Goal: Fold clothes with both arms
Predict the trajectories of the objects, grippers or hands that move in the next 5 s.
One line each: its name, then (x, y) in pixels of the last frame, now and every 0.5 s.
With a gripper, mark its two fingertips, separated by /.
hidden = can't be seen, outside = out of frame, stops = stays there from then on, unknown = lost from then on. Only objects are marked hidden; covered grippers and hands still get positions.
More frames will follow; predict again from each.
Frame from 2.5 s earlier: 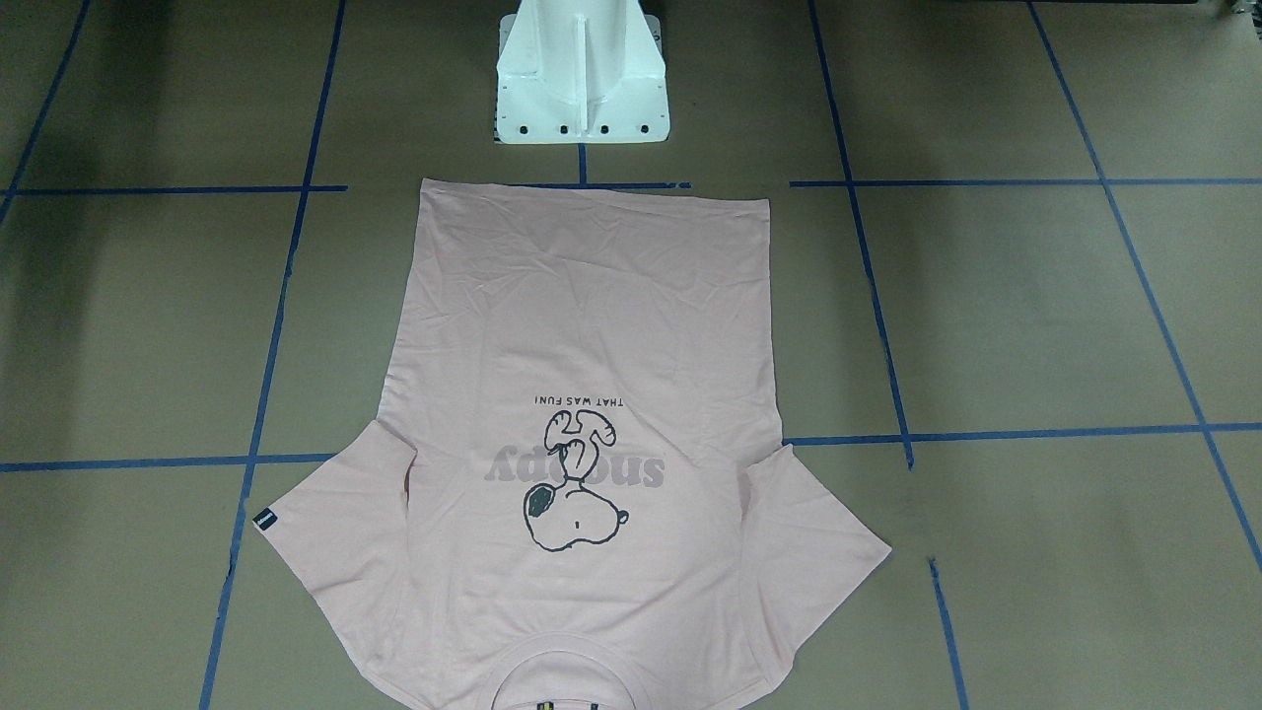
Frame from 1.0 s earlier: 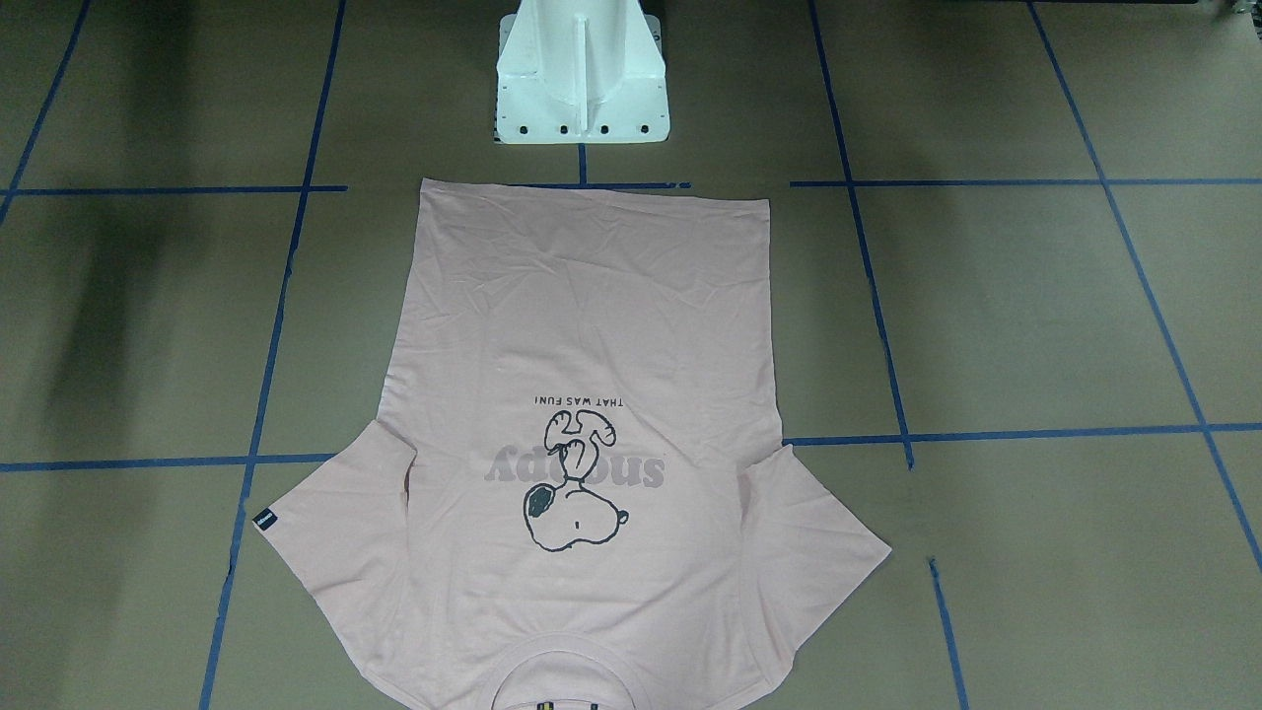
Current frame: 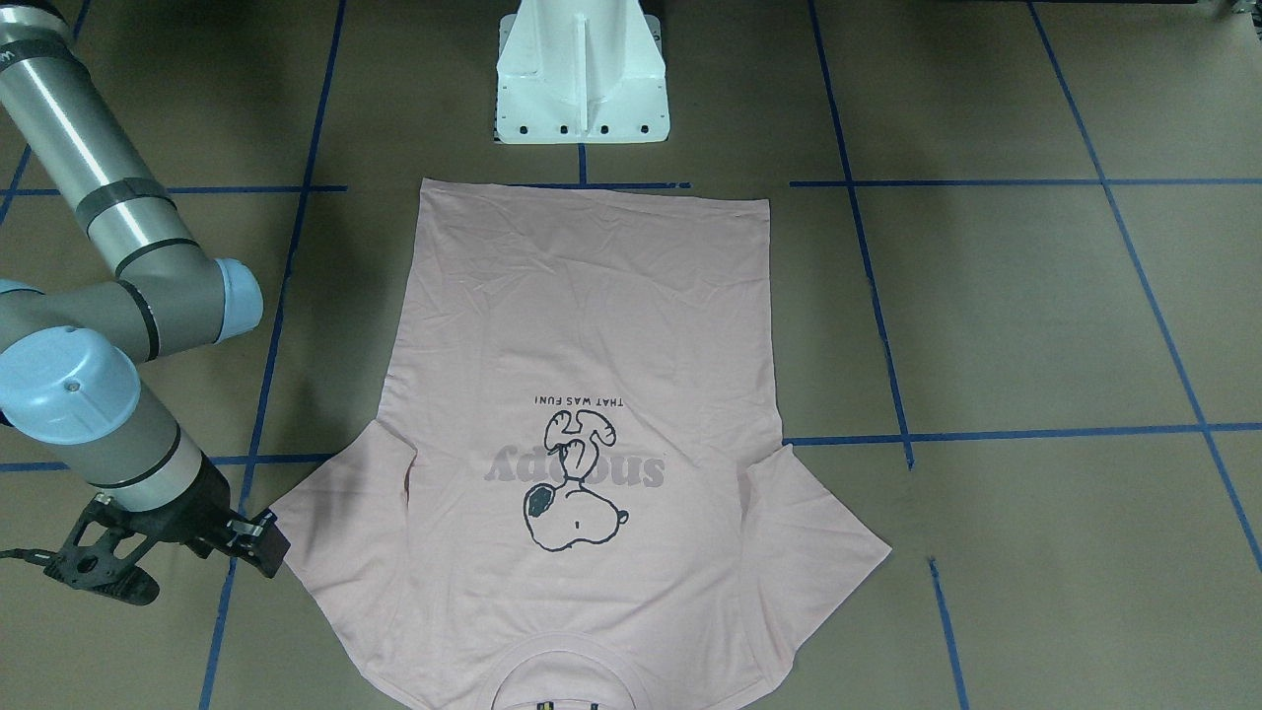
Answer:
robot's left gripper: outside outside outside outside outside outside outside outside (1168, 345)/(1101, 314) (994, 430)/(925, 420) (929, 473)/(863, 470)
robot's right gripper: (277, 571)/(216, 554) (297, 557)/(245, 539) (279, 547)/(232, 529) (264, 537)/(255, 534) (280, 530)/(279, 530) (341, 539)/(339, 538) (433, 545)/(431, 544) (493, 552)/(459, 543) (503, 547)/(426, 528) (386, 532)/(306, 521) (280, 448)/(201, 458)

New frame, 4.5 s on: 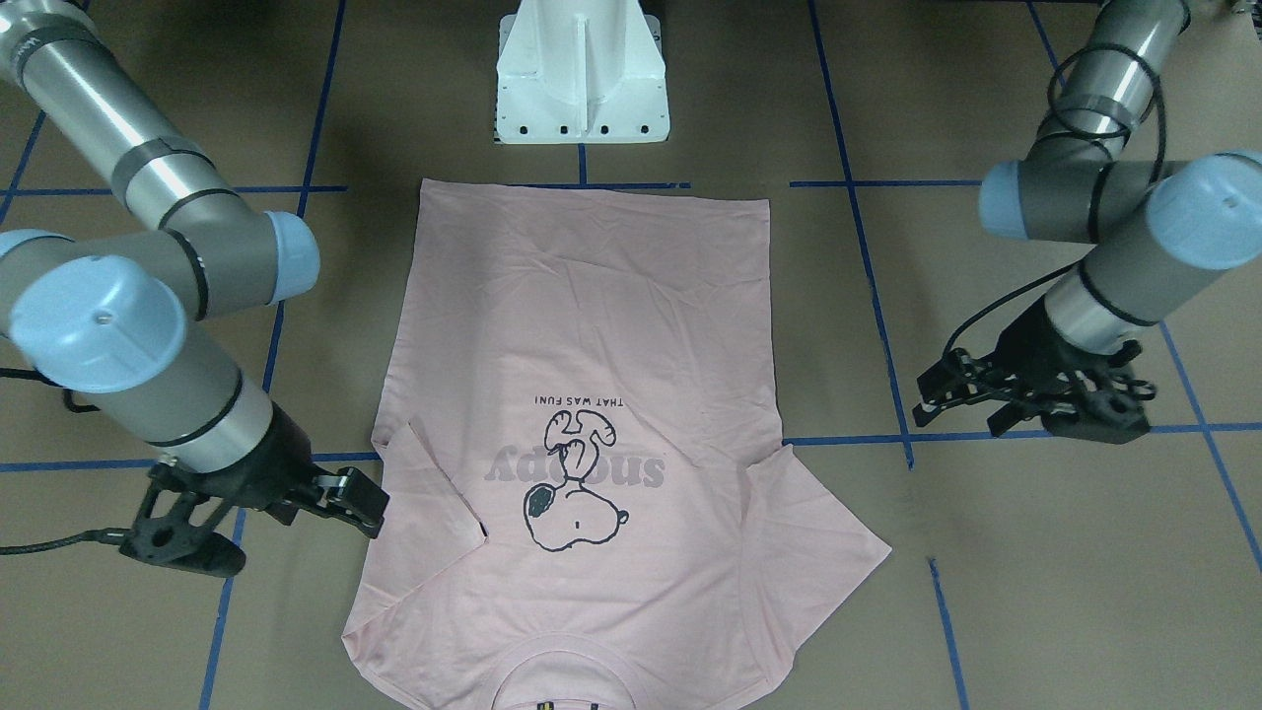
robot's left gripper: (989, 433)/(919, 423) (929, 475)/(863, 472) (951, 525)/(892, 524) (943, 575)/(887, 574) (938, 580)/(883, 577) (928, 573)/(876, 570) (911, 566)/(863, 563) (897, 561)/(857, 558) (887, 557)/(855, 555) (865, 557)/(864, 557) (841, 560)/(841, 560)
robot's right gripper: (380, 530)/(301, 519) (277, 446)/(198, 457) (230, 437)/(148, 456) stops

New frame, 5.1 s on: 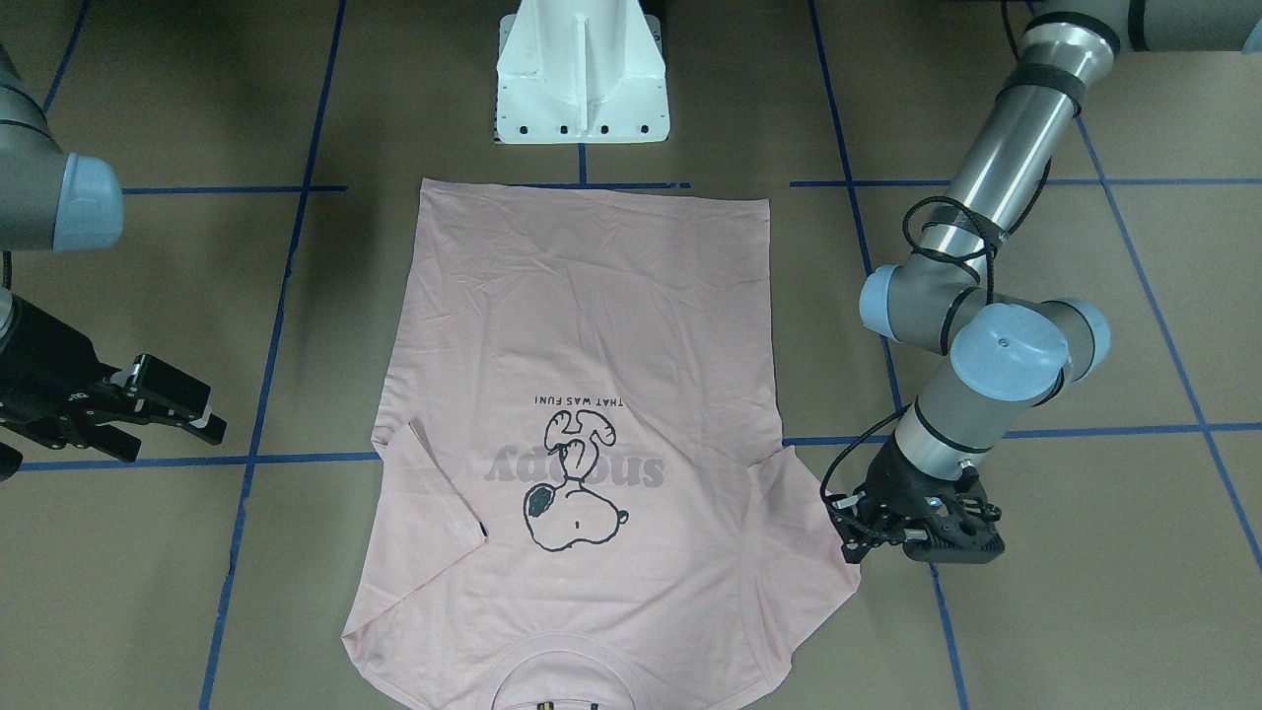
robot's left gripper: (832, 561)/(832, 561) (733, 541)/(732, 541) (674, 524)/(674, 524) (661, 538)/(660, 538) (697, 502)/(663, 508) (792, 424)/(747, 417) (870, 378)/(826, 369) (892, 360)/(850, 351) (908, 338)/(863, 328) (930, 304)/(885, 294) (923, 301)/(878, 291)
robot's right gripper: (221, 436)/(140, 455) (223, 438)/(142, 456) (230, 441)/(150, 459) (235, 441)/(154, 459) (293, 425)/(214, 437) (466, 331)/(398, 332) (485, 265)/(430, 260) (461, 250)/(415, 233) (465, 200)/(424, 179) (470, 188)/(432, 169) (451, 198)/(414, 178)

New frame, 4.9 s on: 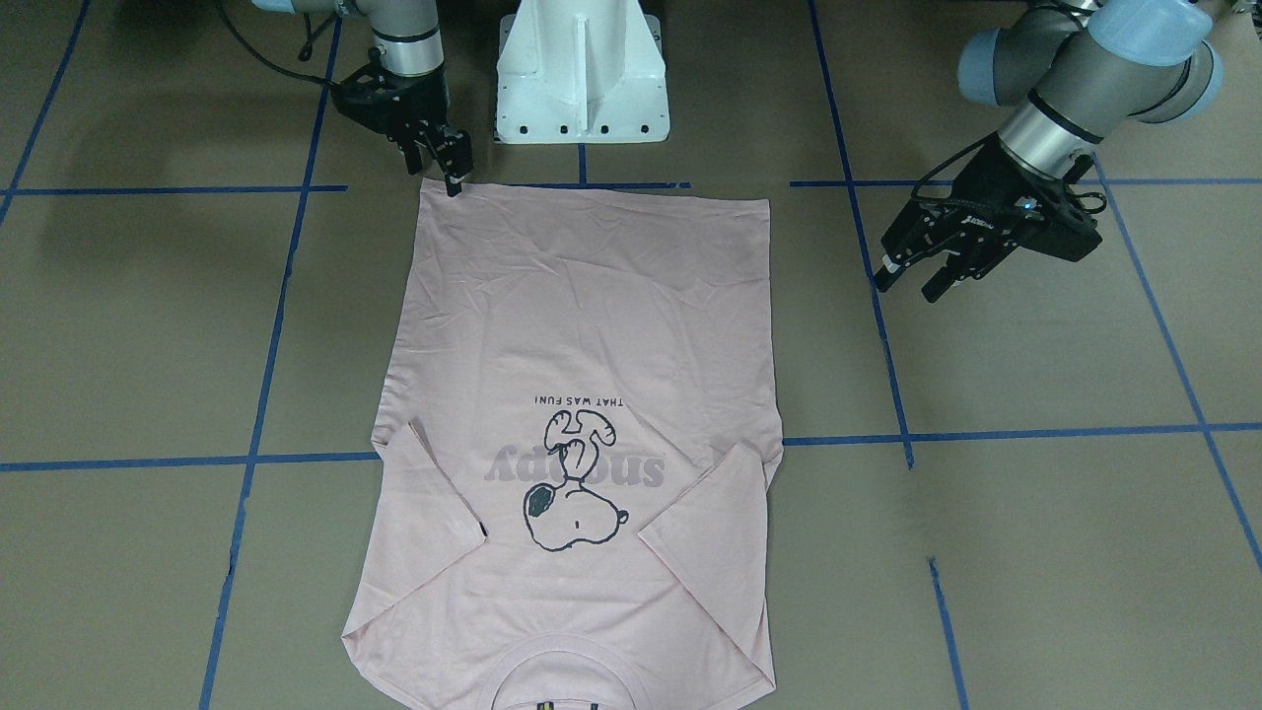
robot's left gripper: (923, 302)/(878, 291) (922, 301)/(877, 291) (923, 301)/(877, 291) (910, 294)/(867, 287) (834, 252)/(798, 255) (788, 210)/(754, 219) (782, 198)/(749, 208) (780, 198)/(748, 208) (777, 201)/(752, 208) (771, 204)/(756, 209) (756, 205)/(756, 205)
robot's right gripper: (453, 197)/(416, 177) (445, 201)/(413, 182) (437, 198)/(422, 189) (437, 188)/(436, 187) (441, 176)/(440, 175) stops

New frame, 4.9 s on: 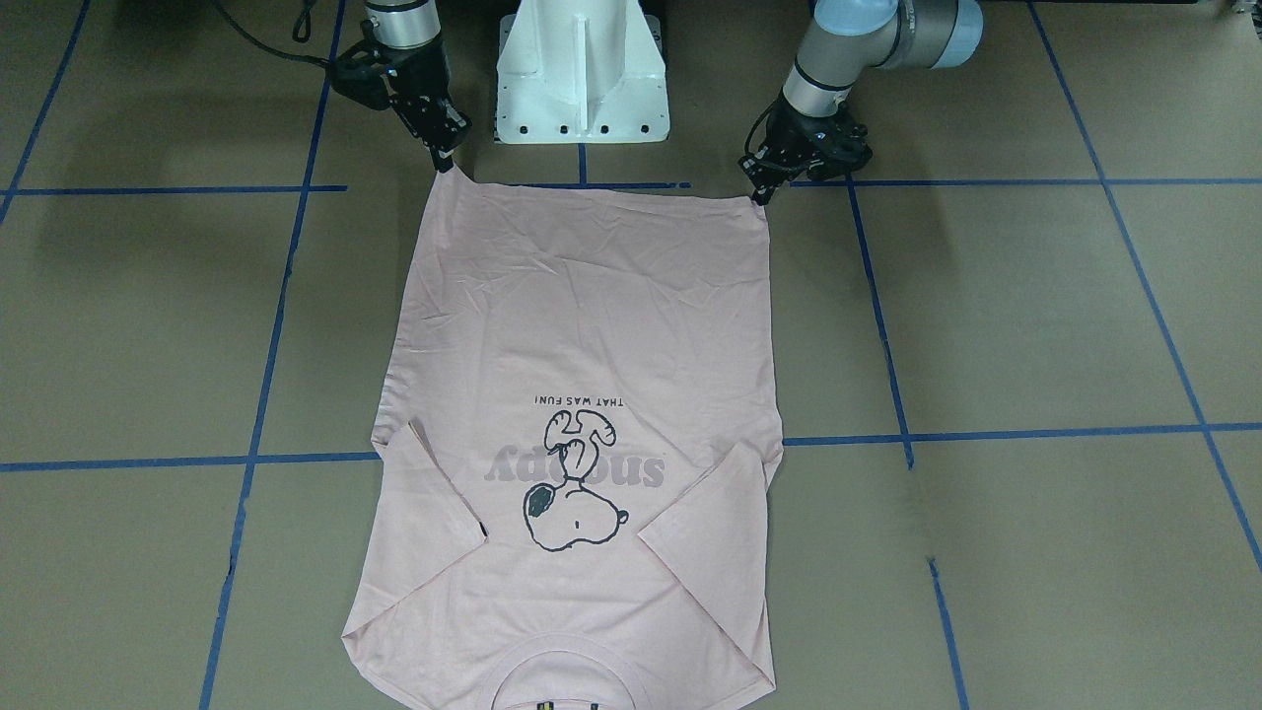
pink Snoopy T-shirt: (576, 467) (574, 434) (573, 401) (572, 390) (572, 440) (575, 458) (578, 471) stops
robot's left gripper: (758, 205)/(758, 205) (749, 183)/(749, 183) (730, 99)/(730, 99) (735, 99)/(735, 99) (761, 231)/(760, 231) (829, 393)/(829, 393) (839, 497)/(838, 497) (828, 528)/(828, 528) (823, 534)/(823, 534) (823, 546)/(818, 548) (841, 536)/(810, 547)
robot's right gripper: (445, 173)/(444, 173) (440, 163)/(439, 162) (418, 107)/(417, 107) (399, 117)/(398, 116) (416, 244)/(415, 243) (389, 392)/(388, 392) (395, 483)/(394, 483) (378, 529)/(377, 529) (367, 557)/(366, 556) (370, 562)/(367, 560) (407, 528)/(349, 503)

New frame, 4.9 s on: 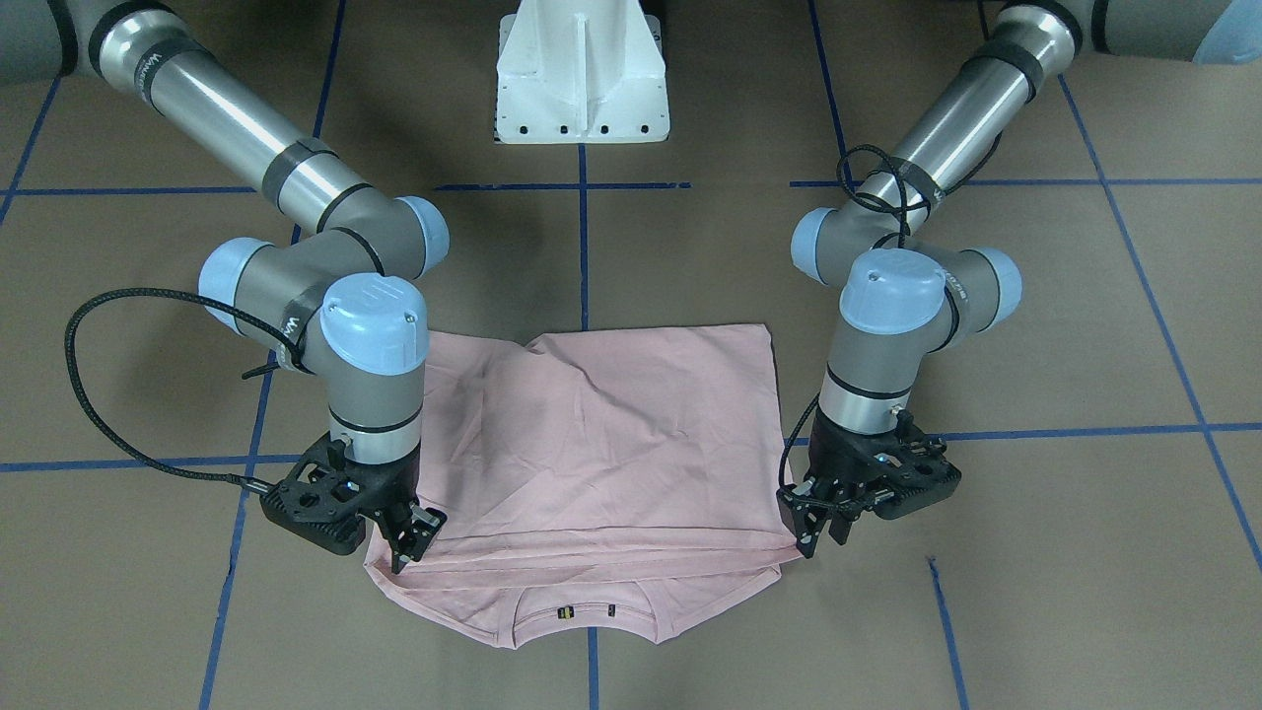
pink Snoopy T-shirt: (582, 477) (582, 477) (582, 477) (582, 477) (582, 477) (582, 477) (582, 477) (574, 462) (563, 441) (548, 409) (521, 343)
robot's left gripper: (838, 541)/(807, 552) (854, 509)/(823, 518) (852, 505)/(821, 514) (852, 504)/(821, 512) (851, 504)/(821, 512) (853, 505)/(822, 513) (853, 505)/(822, 513) (853, 505)/(822, 513) (852, 504)/(821, 513) (846, 501)/(815, 509) (807, 456)/(775, 460)
robot's right gripper: (407, 549)/(353, 525) (422, 392)/(367, 368) (414, 343)/(375, 324) (424, 340)/(391, 324) (424, 341)/(409, 333) (423, 341)/(409, 334) (427, 343)/(398, 328) (425, 342)/(402, 331) (414, 331)/(414, 331) (397, 211)/(396, 211) (412, 73)/(412, 73)

